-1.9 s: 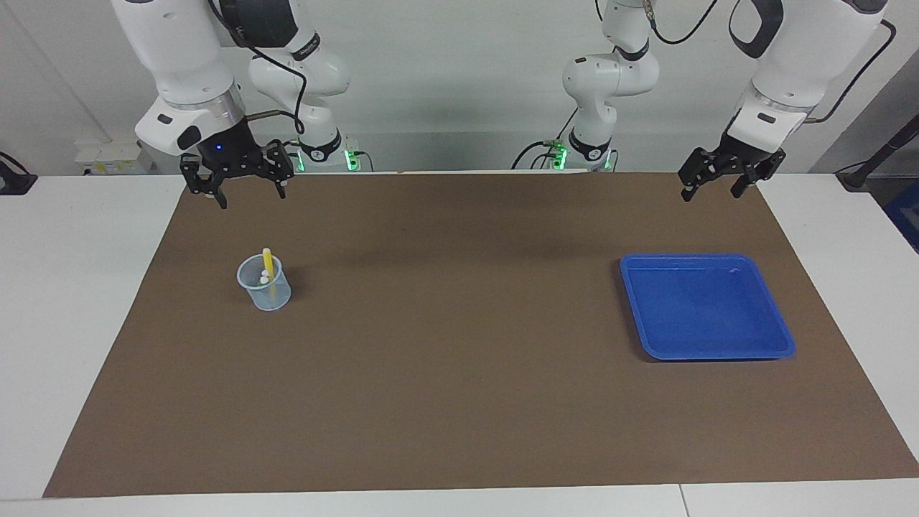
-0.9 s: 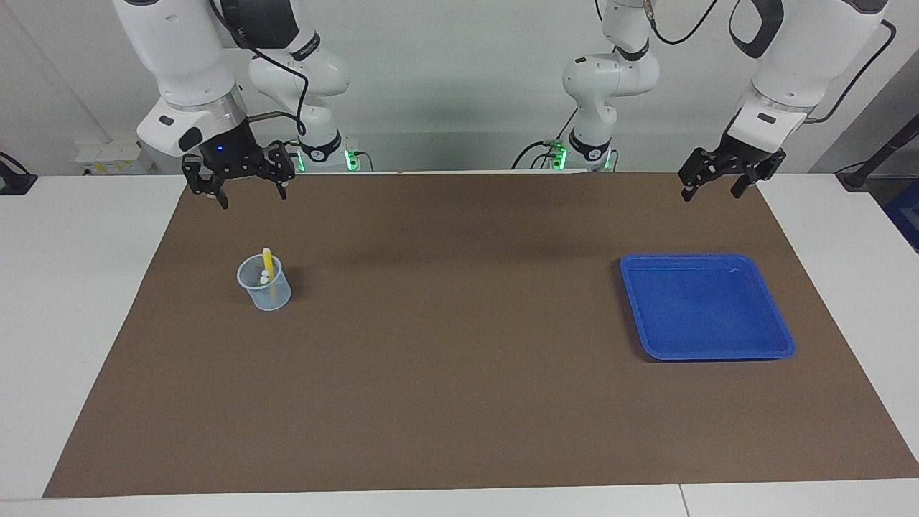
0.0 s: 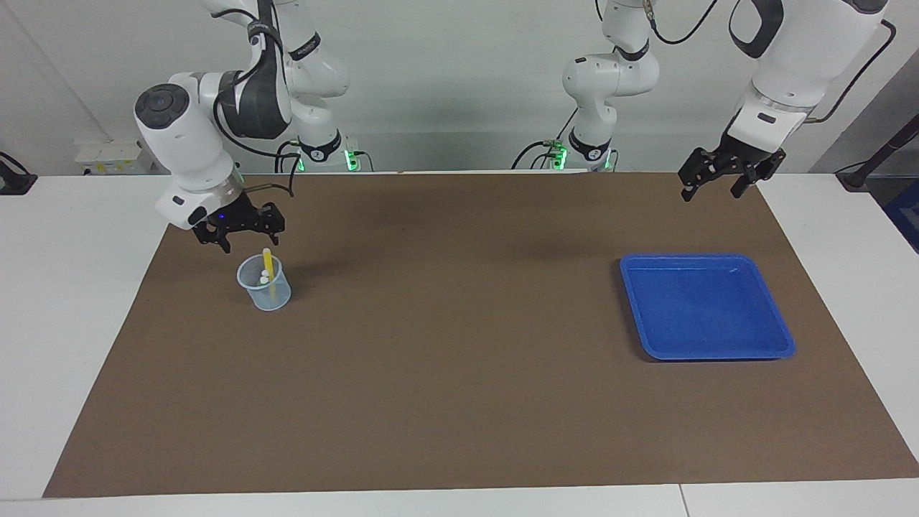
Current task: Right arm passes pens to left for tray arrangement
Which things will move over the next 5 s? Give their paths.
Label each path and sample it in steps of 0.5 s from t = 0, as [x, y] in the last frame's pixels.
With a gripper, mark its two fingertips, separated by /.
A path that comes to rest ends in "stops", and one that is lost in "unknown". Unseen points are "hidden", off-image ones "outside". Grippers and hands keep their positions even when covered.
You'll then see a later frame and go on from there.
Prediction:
purple pen: [267, 287] [267, 287] [267, 287] [267, 287] [265, 283] [252, 263] [281, 252] [342, 254] [411, 256] [466, 258] [481, 258]
robot's left gripper: [689, 197]/[735, 193] [688, 197]/[734, 193] [674, 199]/[719, 195] [634, 206]/[672, 201] [614, 221]/[633, 209] [598, 226]/[602, 212] [590, 229]/[586, 211] [594, 230]/[584, 212] [556, 232]/[539, 214] [524, 252]/[505, 233] [504, 268]/[484, 249]
robot's right gripper: [230, 250]/[275, 243] [239, 271]/[279, 267] [247, 273]/[279, 270] [255, 277]/[274, 275] [255, 275]/[264, 275] [235, 253]/[244, 252] [250, 238]/[261, 236] [317, 243]/[326, 242] [399, 249]/[406, 251] [449, 248]/[455, 250] [458, 246]/[463, 248]

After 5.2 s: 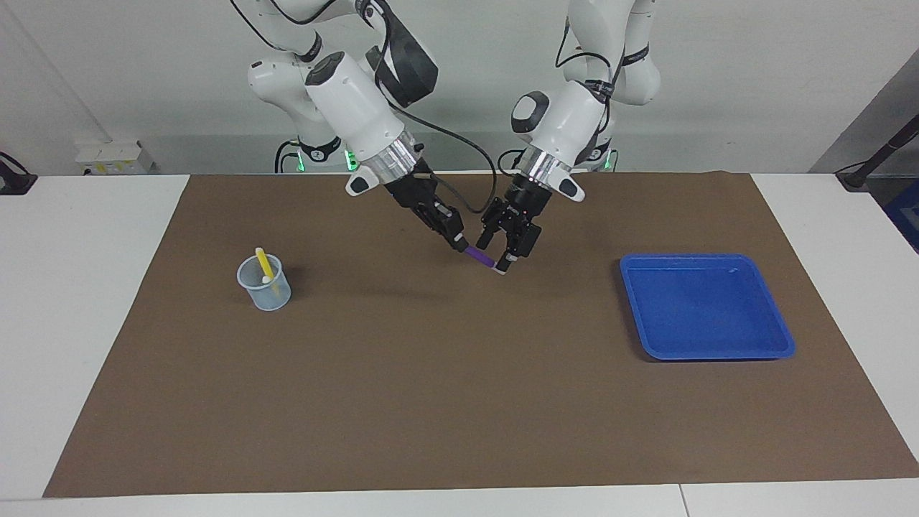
purple pen: [482, 258] [482, 259] [484, 260] [484, 260] [489, 260] [505, 258] [555, 247] [620, 242] [656, 249] [668, 262] [664, 280]
robot's left gripper: [501, 271]/[481, 251] [494, 275]/[476, 258] [484, 273]/[480, 269] [484, 273]/[480, 269] [482, 273]/[478, 269] [506, 271]/[506, 267] [550, 258]/[554, 255] [618, 252]/[624, 251] [659, 254]/[666, 253] [662, 271]/[669, 271] [659, 290]/[665, 290]
robot's right gripper: [458, 246]/[463, 248] [458, 246]/[463, 249] [458, 247]/[463, 249] [458, 247]/[464, 249] [438, 241]/[463, 251] [369, 245]/[409, 245] [288, 268]/[330, 254] [277, 283]/[307, 269] [259, 288]/[283, 274] [258, 289]/[279, 277] [262, 285]/[270, 281]

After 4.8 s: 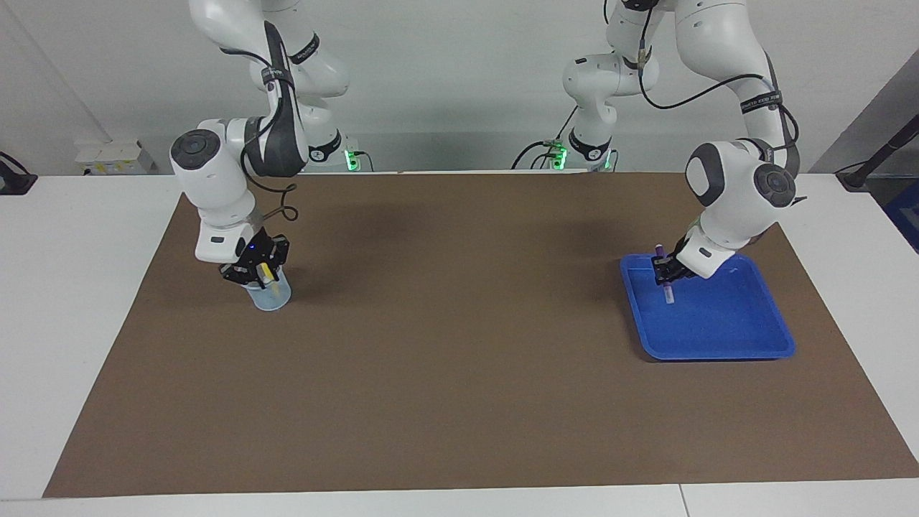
purple pen: [665, 274] [663, 289] [668, 293] stops
green pen: [269, 290] [264, 289] [260, 275] [316, 261] [389, 258] [452, 260] [482, 262] [487, 262] stops
robot's left gripper: [660, 284]/[666, 284] [659, 298]/[666, 298] [662, 303]/[671, 303] [647, 302]/[678, 300] [649, 300]/[677, 293] [630, 299]/[648, 282] [587, 286]/[597, 260] [552, 291]/[544, 261] [524, 290]/[507, 262] [514, 289]/[501, 268] [502, 280]/[499, 275]
robot's right gripper: [262, 287]/[275, 279] [248, 286]/[256, 282] [246, 271]/[255, 267] [303, 261]/[311, 260] [373, 258]/[380, 259] [435, 256]/[440, 258] [460, 258]/[464, 260] [461, 257]/[465, 259] stops

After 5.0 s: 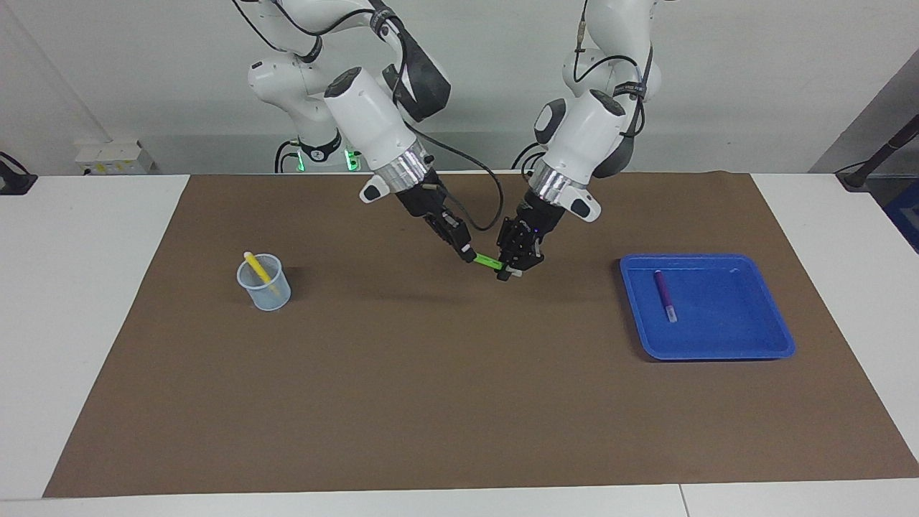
green pen: [494, 264] [498, 264] [508, 261] [567, 246] [623, 233] [664, 238] [688, 256] [695, 270] [695, 284] [694, 293] [694, 293]
robot's left gripper: [502, 280]/[499, 275] [507, 280]/[503, 275] [518, 279]/[516, 274] [568, 265]/[569, 261] [623, 252]/[627, 250] [661, 254]/[667, 253] [684, 272]/[690, 271] [692, 288]/[699, 287] [692, 300]/[699, 300] [692, 303]/[701, 303] [685, 298]/[710, 298]
robot's right gripper: [468, 257]/[472, 259] [464, 254]/[474, 260] [390, 256]/[426, 260] [328, 257]/[372, 249] [267, 266]/[306, 243] [244, 276]/[278, 251] [227, 273]/[259, 248] [232, 267]/[258, 250] [229, 263]/[256, 247] [236, 262]/[260, 250] [242, 260]/[259, 252]

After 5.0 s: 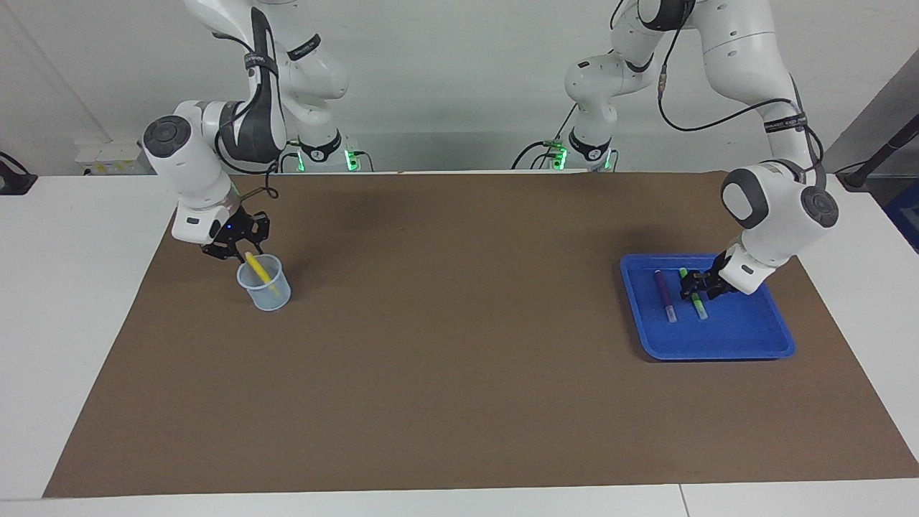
yellow pen: [264, 276] [263, 271] [266, 254] [322, 246] [414, 250] [487, 250] [494, 254] stops
robot's left gripper: [685, 298]/[710, 298] [682, 284]/[707, 282] [653, 275]/[676, 267] [607, 267]/[619, 250] [567, 269]/[569, 248] [540, 267]/[533, 245] [528, 265]/[522, 244] [523, 275]/[516, 254] [497, 284]/[491, 264] [497, 281]/[492, 264] [492, 274]/[492, 268]
robot's right gripper: [242, 260]/[259, 252] [247, 259]/[254, 255] [245, 237]/[253, 234] [303, 226]/[310, 223] [412, 226]/[418, 225] [478, 226]/[484, 225] [482, 232]/[489, 231] stops

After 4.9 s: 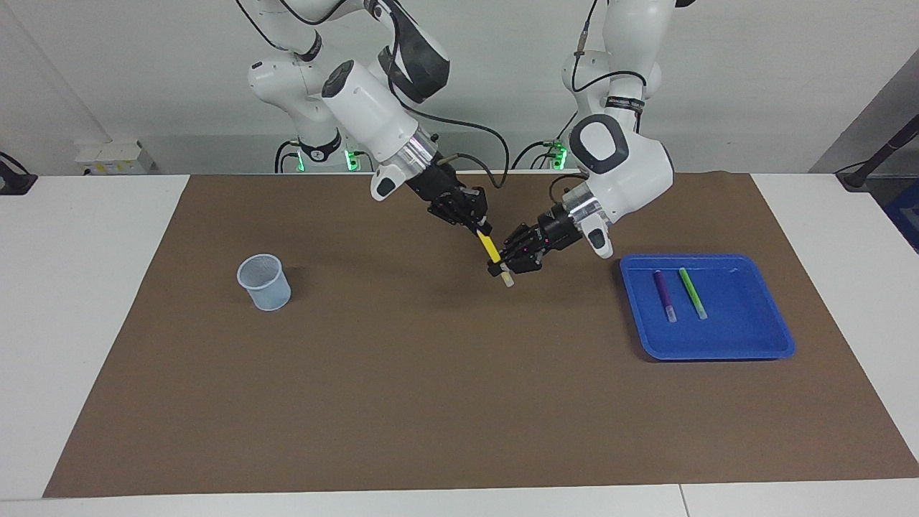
yellow pen: [494, 254] [494, 253] [499, 248] [544, 241] [620, 243] [696, 248] [728, 260] [728, 280] [727, 291] stops
robot's left gripper: [492, 274]/[491, 269] [492, 272]/[492, 267] [497, 268]/[498, 264] [539, 255]/[544, 253] [612, 256]/[619, 255] [698, 259]/[706, 259] [726, 271]/[734, 271] [724, 293]/[732, 293] [723, 303]/[731, 303] [712, 302]/[741, 301] [713, 295]/[752, 294]
robot's right gripper: [482, 233]/[488, 233] [481, 233]/[490, 232] [445, 230]/[479, 226] [356, 218]/[398, 217] [289, 212]/[338, 210] [248, 227]/[298, 222] [259, 230]/[308, 224] [258, 222]/[308, 217] [256, 213]/[306, 207] [239, 197]/[291, 192] [238, 195]/[290, 191]

